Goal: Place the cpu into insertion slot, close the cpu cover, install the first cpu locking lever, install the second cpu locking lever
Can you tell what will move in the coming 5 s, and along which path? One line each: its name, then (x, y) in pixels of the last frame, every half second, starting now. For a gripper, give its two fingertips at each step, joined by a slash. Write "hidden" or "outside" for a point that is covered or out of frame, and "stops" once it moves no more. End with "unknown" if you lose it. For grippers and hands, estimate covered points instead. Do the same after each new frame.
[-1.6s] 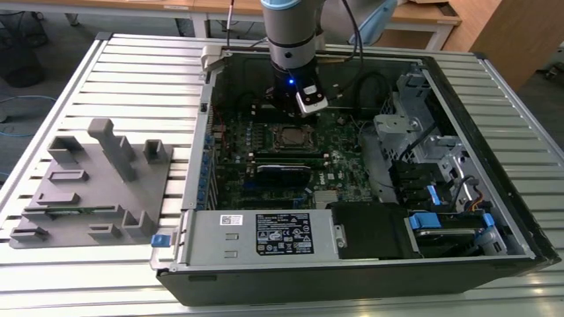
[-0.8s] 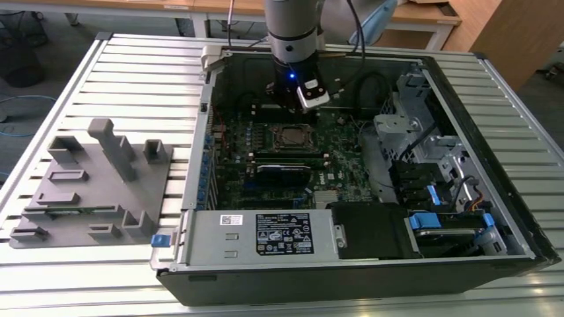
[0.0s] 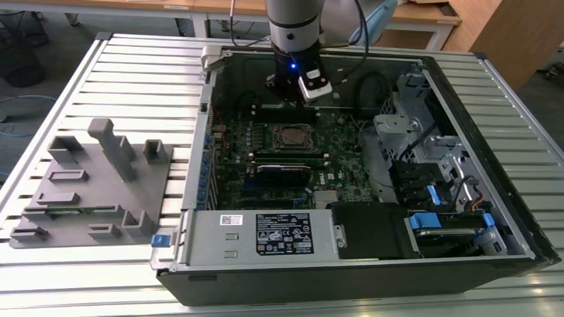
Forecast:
gripper: (302, 120)/(302, 120) (302, 120)/(302, 120) (299, 120)/(298, 120) (294, 123)/(294, 123) (294, 123)/(293, 123) (293, 123)/(293, 123) (293, 123)/(293, 123) (293, 125)/(293, 125) (293, 128)/(293, 128) (294, 131)/(294, 131) (294, 135)/(294, 135)

